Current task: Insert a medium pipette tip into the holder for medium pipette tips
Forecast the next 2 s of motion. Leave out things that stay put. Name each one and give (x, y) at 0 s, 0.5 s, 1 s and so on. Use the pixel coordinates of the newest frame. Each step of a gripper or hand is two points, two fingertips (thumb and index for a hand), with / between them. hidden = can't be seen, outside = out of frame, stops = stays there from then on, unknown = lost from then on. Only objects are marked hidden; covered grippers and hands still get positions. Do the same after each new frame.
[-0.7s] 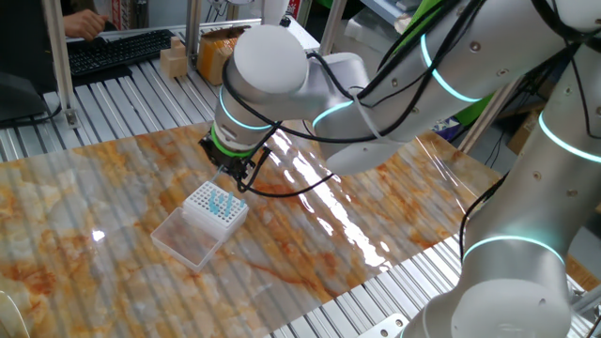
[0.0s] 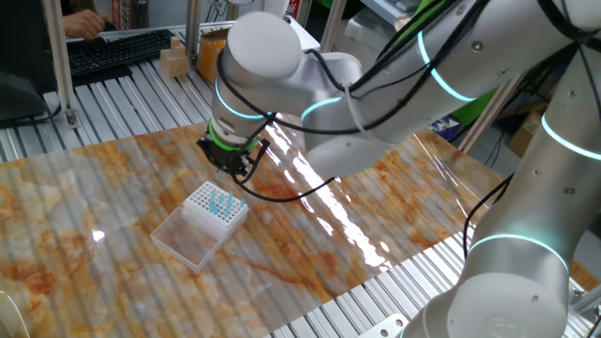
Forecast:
human hand: (101, 24)/(102, 31) (101, 24)/(102, 31) (103, 23)/(100, 33) (105, 25)/(103, 34) (116, 27)/(118, 35)
gripper: (219, 170)/(219, 170) (219, 167)/(219, 167) (219, 164)/(219, 164) (221, 160)/(224, 160) (231, 152)/(238, 152)

